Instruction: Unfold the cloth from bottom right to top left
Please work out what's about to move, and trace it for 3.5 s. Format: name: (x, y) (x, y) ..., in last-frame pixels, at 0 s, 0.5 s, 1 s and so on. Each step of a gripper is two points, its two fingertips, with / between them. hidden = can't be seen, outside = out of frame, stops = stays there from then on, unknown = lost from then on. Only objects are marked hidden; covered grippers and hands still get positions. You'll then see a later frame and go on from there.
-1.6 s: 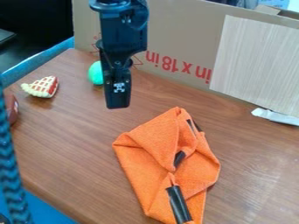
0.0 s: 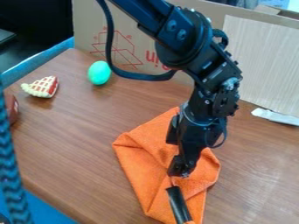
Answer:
orange cloth with black tape: (169, 165) (169, 165) (169, 164) (169, 164) (168, 161) (167, 157) (165, 153) (162, 151)
black robot gripper: (176, 177)/(172, 143) (178, 172)/(175, 152) (176, 165)/(174, 157) (169, 146)/(167, 143) (157, 120)/(155, 117) (145, 95)/(143, 92) (129, 76)/(126, 73) (107, 66)/(105, 63)

